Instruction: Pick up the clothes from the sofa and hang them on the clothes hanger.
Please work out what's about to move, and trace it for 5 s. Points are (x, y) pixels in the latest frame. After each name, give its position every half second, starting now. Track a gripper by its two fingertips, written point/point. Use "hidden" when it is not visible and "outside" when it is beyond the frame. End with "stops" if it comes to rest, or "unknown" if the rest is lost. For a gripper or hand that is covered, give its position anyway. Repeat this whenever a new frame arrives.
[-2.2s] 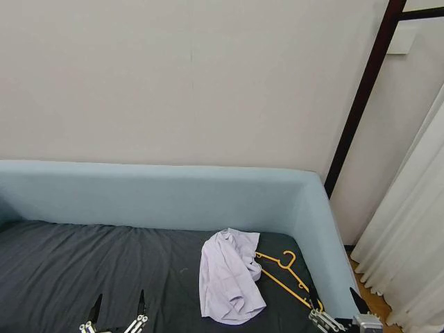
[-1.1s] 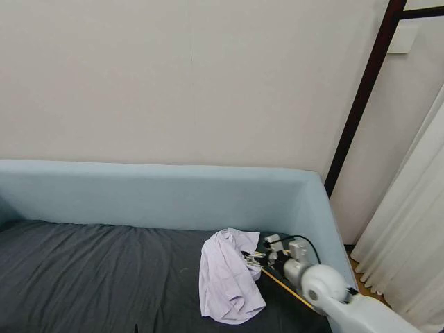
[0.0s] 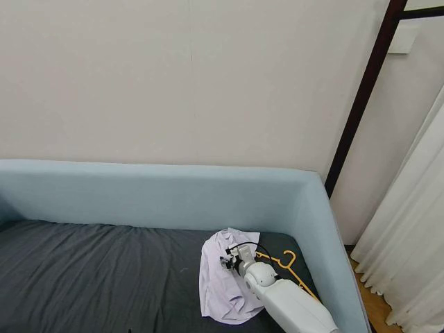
lavender shirt: (229, 277) (230, 277) (229, 260) (229, 243) (203, 204) (185, 220) (194, 262) (210, 291) stops
robot's left gripper: outside/(127, 332) outside/(127, 332) outside/(127, 330) outside/(130, 321) (86, 331)/(127, 317) outside/(122, 320) outside/(130, 322) (94, 332)/(133, 320) (94, 331)/(133, 321) outside outside
robot's right gripper: (233, 252)/(222, 257) (230, 252)/(228, 253) (233, 238)/(233, 238) (230, 192)/(230, 192) (195, 137)/(195, 137) (204, 140)/(203, 140) (263, 282)/(263, 282) (271, 294)/(270, 294) (293, 276)/(281, 283) (257, 244)/(239, 256) (253, 246)/(240, 262)

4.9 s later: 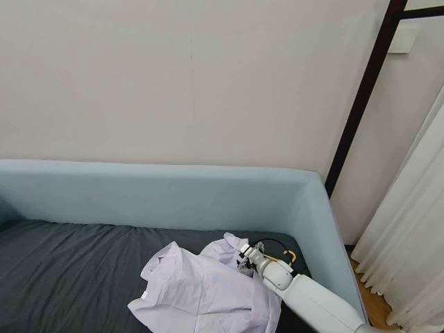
lavender shirt: (212, 291) (212, 291) (212, 291) (212, 290) (210, 289) (211, 267) (223, 216) (218, 221) (206, 243) (199, 268) (216, 287)
robot's left gripper: outside outside outside outside outside/(131, 332) outside/(132, 329) outside/(129, 326) outside/(131, 325) outside/(124, 323) outside/(132, 322) (102, 331)/(140, 321)
robot's right gripper: (252, 244)/(239, 259) (249, 256)/(237, 273) (245, 265)/(236, 277) (242, 272)/(240, 274) (241, 257)/(241, 258) (238, 216)/(238, 216) (222, 150)/(222, 150) (217, 157)/(217, 157) (176, 110)/(176, 110) (251, 252)/(250, 252) (288, 283)/(287, 283)

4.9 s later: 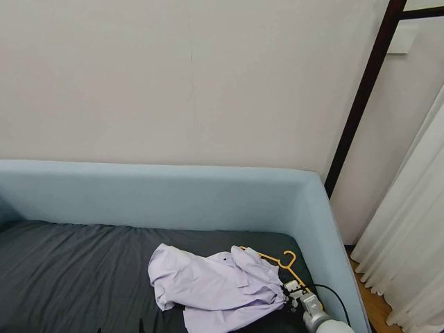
lavender shirt: (216, 287) (219, 287) (219, 287) (219, 287) (219, 287) (219, 286) (219, 283) (218, 273) (220, 254) (224, 244) (224, 244)
robot's left gripper: (101, 331)/(139, 321) (100, 329)/(139, 321) outside/(137, 327) outside/(133, 332) outside/(134, 331) outside/(135, 330) (95, 332)/(134, 324) (83, 309)/(124, 308) (76, 274)/(117, 273) (109, 219)/(138, 225) (133, 220)/(156, 233)
robot's right gripper: (282, 286)/(282, 286) (298, 263)/(286, 268) (260, 264)/(241, 277) (255, 266)/(238, 279) (254, 268)/(245, 275) (253, 274)/(253, 274) (253, 254)/(253, 254) (259, 201)/(258, 201) (259, 156)/(259, 156) (269, 158)/(268, 158) (256, 148)/(256, 149)

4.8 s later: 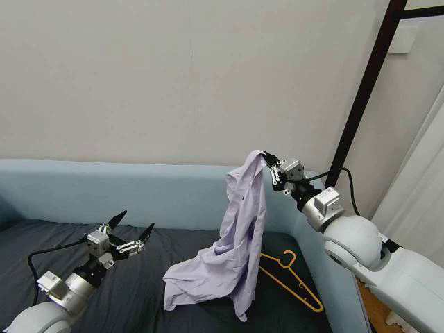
lavender shirt: (228, 247) (219, 239) (222, 242) (224, 245) (225, 246) (224, 246) (227, 249) (217, 238) (200, 217) (199, 209) (204, 226)
robot's left gripper: (126, 213)/(151, 224) (155, 220)/(171, 239) (188, 219)/(202, 238) (199, 219)/(211, 236) (208, 225)/(216, 236) (213, 231)/(214, 233) (211, 229)/(211, 229) (176, 194)/(176, 194) (138, 158)/(138, 158) (125, 132)/(125, 132) (124, 152)/(124, 152)
robot's right gripper: (265, 155)/(265, 155) (259, 147)/(259, 147) (268, 149)/(268, 149) (266, 153)/(266, 153) (265, 153)/(265, 153) (263, 153)/(263, 153) (271, 159)/(270, 159) (277, 164)/(277, 164) (263, 132)/(263, 132) (282, 115)/(282, 115) (274, 142)/(274, 142)

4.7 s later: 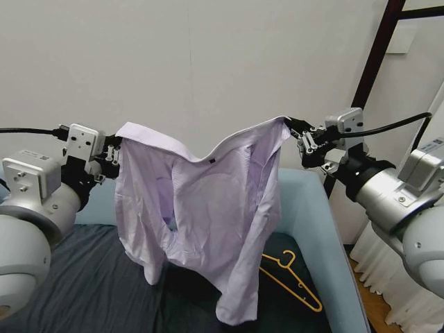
lavender shirt: (203, 210) (205, 237) (206, 263) (207, 281) (207, 284) stops
orange clothes hanger: (282, 276) (282, 276) (282, 276) (282, 276) (282, 276) (282, 276) (282, 276) (282, 276) (281, 275) (279, 269) (274, 238)
robot's left gripper: (118, 136)/(118, 136) (138, 185)/(138, 185) (149, 221)/(150, 221) (162, 225)/(162, 225) (169, 230)/(169, 230) (174, 233)/(175, 233) (178, 232)/(178, 232) (179, 232)/(180, 232) (180, 230)/(180, 230) (177, 233)/(178, 233) (173, 235)/(173, 235)
robot's right gripper: (289, 121)/(288, 121) (257, 171)/(257, 171) (241, 213)/(241, 213) (247, 219)/(247, 219) (257, 222)/(250, 224) (288, 246)/(270, 249) (306, 267)/(287, 271) (302, 270)/(289, 274) (296, 272)/(294, 272) (292, 268)/(291, 269) (286, 238)/(285, 238)

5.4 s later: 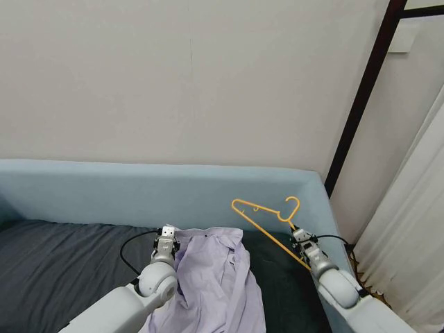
lavender shirt: (204, 286) (204, 286) (203, 286) (203, 284) (203, 281) (202, 278) (202, 275) (198, 272) (194, 271) (196, 270) (198, 268)
orange clothes hanger: (277, 230) (256, 247) (235, 265) (233, 253) (230, 241) (224, 233) (219, 228) (214, 227) (212, 223) (221, 220) (221, 216)
robot's left gripper: (170, 232)/(170, 232) (171, 231)/(172, 231) (174, 233)/(174, 234) (167, 237)/(167, 237) (188, 240)/(188, 240) (197, 220)/(197, 220) (211, 218)/(211, 218) (210, 236)/(210, 236) (204, 249)/(207, 250) (187, 253)/(206, 262) (178, 198)/(201, 221)
robot's right gripper: (293, 226)/(292, 227) (280, 250)/(279, 251) (261, 261)/(261, 262) (244, 262)/(244, 263) (249, 244)/(248, 244) (239, 221)/(238, 221) (235, 225)/(234, 225) (232, 223)/(231, 224) (227, 220)/(226, 220) (236, 214)/(235, 214) (240, 214)/(239, 215)

